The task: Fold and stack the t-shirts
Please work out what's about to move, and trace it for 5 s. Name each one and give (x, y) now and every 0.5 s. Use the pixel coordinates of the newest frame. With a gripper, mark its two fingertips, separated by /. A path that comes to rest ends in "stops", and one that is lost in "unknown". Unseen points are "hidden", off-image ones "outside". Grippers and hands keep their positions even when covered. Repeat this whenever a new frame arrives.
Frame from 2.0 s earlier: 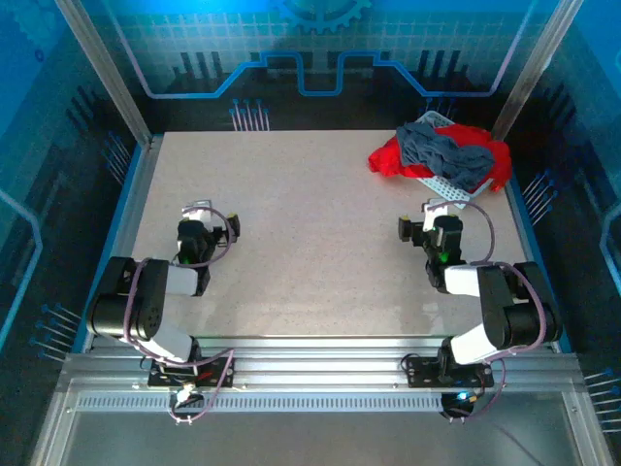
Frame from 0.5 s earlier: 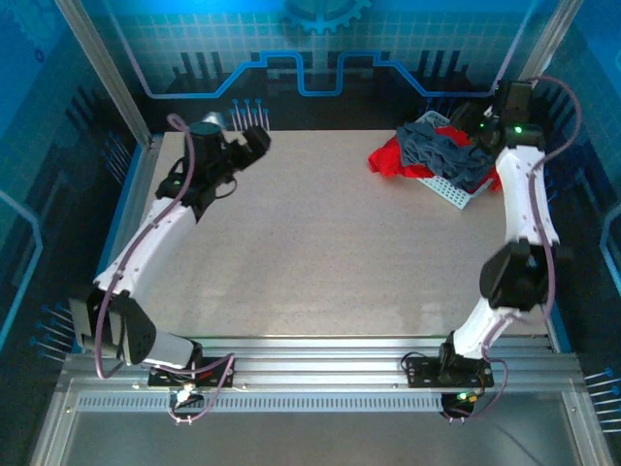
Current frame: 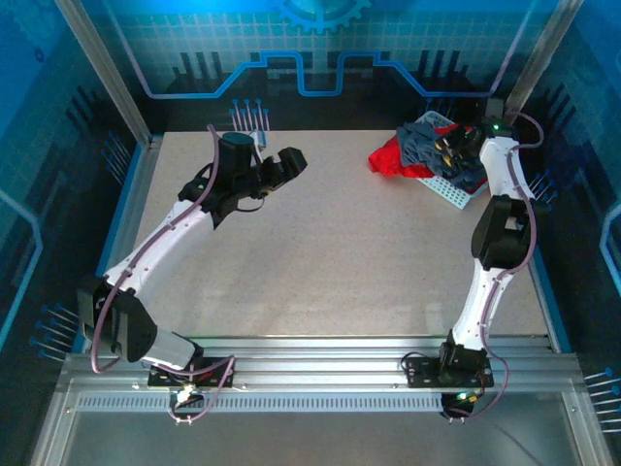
blue t-shirt: (442, 155) (441, 150) (352, 196) (295, 242) (312, 243) (322, 237) (331, 225) (336, 200) (309, 205) (257, 178) (255, 182)
robot's left gripper: (279, 178)/(303, 162) (278, 177)/(300, 162) (252, 191)/(278, 175) (238, 204)/(260, 193) (264, 265)/(288, 251) (282, 274)/(285, 273) (249, 195)/(250, 195) (237, 143)/(238, 143) (254, 55)/(254, 54) (252, 161)/(271, 146) (245, 280)/(263, 259)
robot's right gripper: (438, 147)/(444, 157) (450, 118)/(450, 118) (356, 86)/(357, 86) (307, 216)/(307, 216) (341, 198)/(342, 198) (352, 202)/(352, 203) (361, 184)/(361, 184) (375, 169)/(375, 169) (327, 184)/(327, 184) (319, 193)/(334, 201) (327, 192)/(341, 199)

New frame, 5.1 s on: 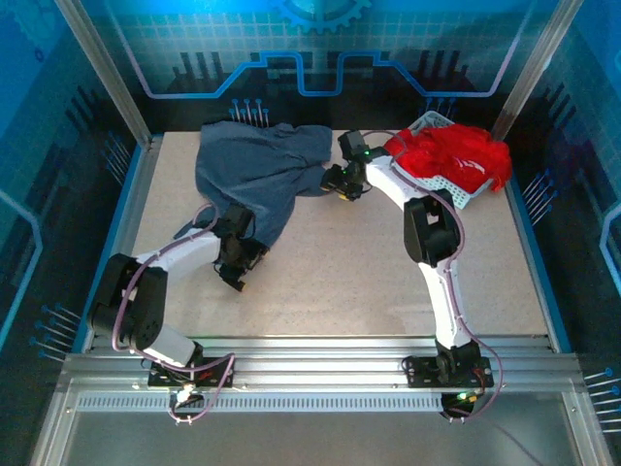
blue t-shirt: (254, 183) (255, 183) (264, 187) (279, 194) (286, 200) (280, 203) (275, 205) (277, 205) (281, 203) stops
robot's left gripper: (246, 282)/(262, 259) (240, 248)/(240, 247) (226, 233)/(233, 221) (240, 301)/(256, 276) (242, 274)/(242, 274) (207, 228)/(207, 228) (214, 198)/(220, 188) (248, 269)/(261, 251) (239, 253)/(239, 252) (205, 209)/(219, 196) (190, 236)/(195, 218)
robot's right gripper: (325, 188)/(339, 195) (331, 187)/(331, 187) (356, 174)/(357, 174) (384, 208)/(385, 208) (403, 241)/(403, 241) (370, 263)/(370, 263) (261, 271)/(269, 269) (329, 191)/(346, 195) (346, 199)/(349, 199) (340, 245)/(342, 245) (346, 219)/(358, 223)

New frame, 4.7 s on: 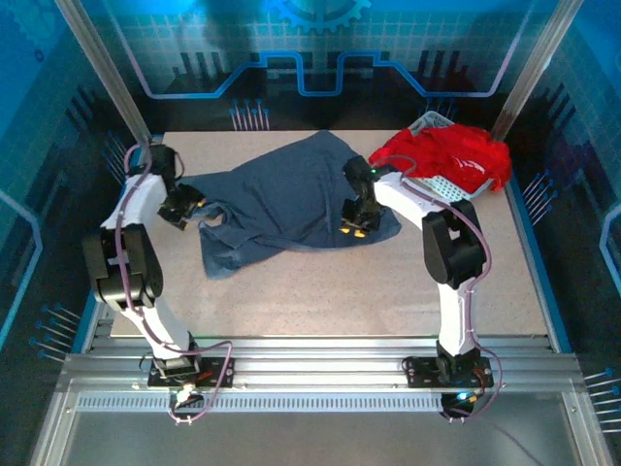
blue t-shirt: (285, 202) (285, 202) (285, 202) (284, 201) (283, 200) (282, 200) (282, 200) (269, 193) (270, 190) (281, 192) (273, 187)
robot's left gripper: (188, 223)/(200, 206) (196, 236)/(199, 219) (201, 236)/(203, 221) (192, 223)/(192, 223) (180, 227)/(180, 227) (186, 233)/(186, 233) (187, 233)/(187, 233) (184, 201)/(185, 200) (111, 142)/(111, 142) (161, 85)/(161, 84) outside
robot's right gripper: (346, 231)/(355, 234) (349, 218)/(360, 221) (354, 221)/(365, 224) (389, 223)/(400, 229) (394, 230)/(406, 238) (382, 236)/(393, 244) (379, 235)/(386, 240) (388, 187)/(388, 187) (426, 149)/(427, 150) (381, 125)/(381, 126) (406, 45)/(406, 45)

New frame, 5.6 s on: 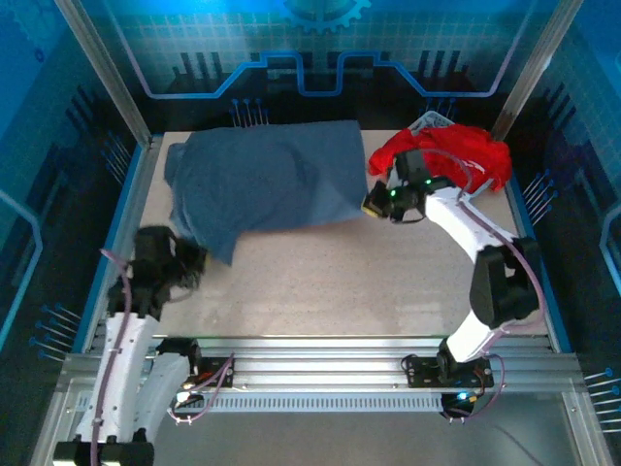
blue t-shirt: (264, 181) (265, 204) (262, 218) (269, 148) (247, 105) (262, 223) (289, 225) stops
robot's left gripper: (206, 253)/(206, 252) (199, 232)/(199, 231) (170, 179)/(171, 178) (162, 32)/(162, 31) (108, 99)/(108, 99) (221, 297)/(221, 297) (231, 295)/(231, 295) (236, 287)/(236, 287) (243, 288)/(244, 288) (226, 226)/(237, 209) (201, 243)/(215, 234)
robot's right gripper: (365, 207)/(365, 207) (367, 210)/(368, 210) (377, 178)/(378, 178) (371, 57)/(371, 57) (403, 73)/(404, 73) (370, 220)/(370, 220) (409, 242)/(409, 242) (409, 254)/(409, 254) (412, 250)/(412, 250) (398, 227)/(411, 234) (365, 214)/(375, 217)

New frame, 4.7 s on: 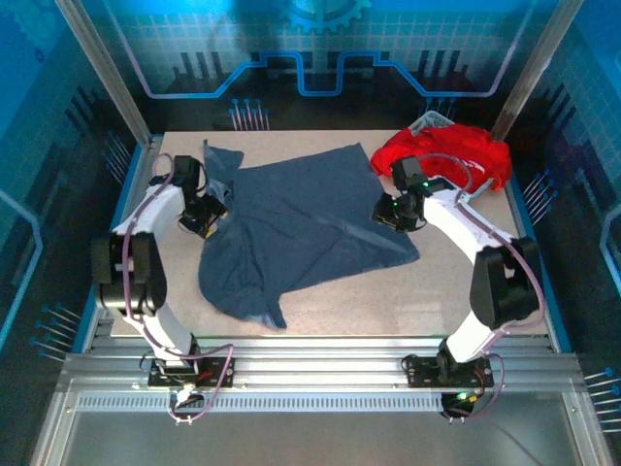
blue t-shirt: (293, 228) (293, 228) (292, 228) (286, 230) (280, 232) (275, 234) (268, 236) (272, 227) (281, 206) stops
robot's left gripper: (212, 231)/(223, 218) (198, 247)/(214, 238) (201, 251)/(202, 251) (178, 281)/(182, 267) (187, 216)/(191, 210) (179, 225)/(180, 223) (169, 233)/(174, 221) (211, 227)/(215, 221) (228, 181)/(232, 173) (218, 190)/(227, 178) (242, 263)/(251, 249)
robot's right gripper: (377, 218)/(388, 223) (362, 216)/(372, 219) (359, 214)/(367, 217) (353, 213)/(361, 216) (342, 201)/(349, 204) (339, 200)/(347, 203) (334, 196)/(342, 199) (331, 203)/(339, 206) (344, 185)/(351, 189) (350, 178)/(358, 183) (368, 214)/(377, 219)

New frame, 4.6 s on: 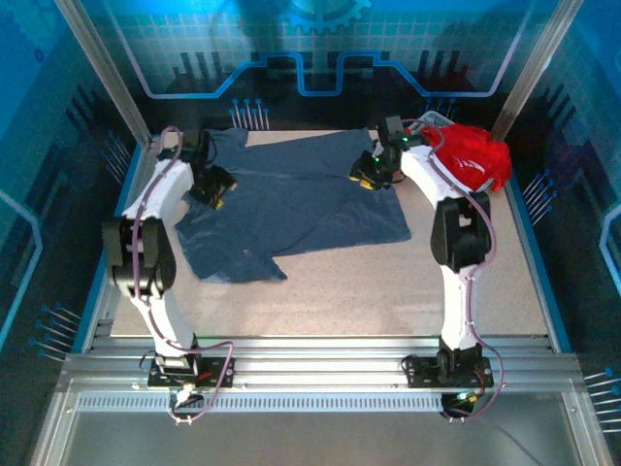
robot's left gripper: (221, 202)/(231, 190) (243, 261)/(250, 247) (244, 255)/(249, 243) (246, 252)/(248, 246) (245, 257)/(249, 247) (246, 256)/(247, 252) (238, 267)/(240, 263) (236, 268)/(242, 254) (241, 264)/(246, 253) (244, 259)/(244, 259) (237, 271)/(237, 271)
robot's right gripper: (352, 178)/(360, 184) (371, 218)/(380, 224) (372, 217)/(380, 222) (373, 217)/(380, 222) (373, 216)/(381, 220) (374, 216)/(381, 220) (376, 215)/(383, 220) (376, 218)/(384, 223) (376, 219)/(383, 224) (372, 217)/(379, 221) (381, 220)/(388, 225)

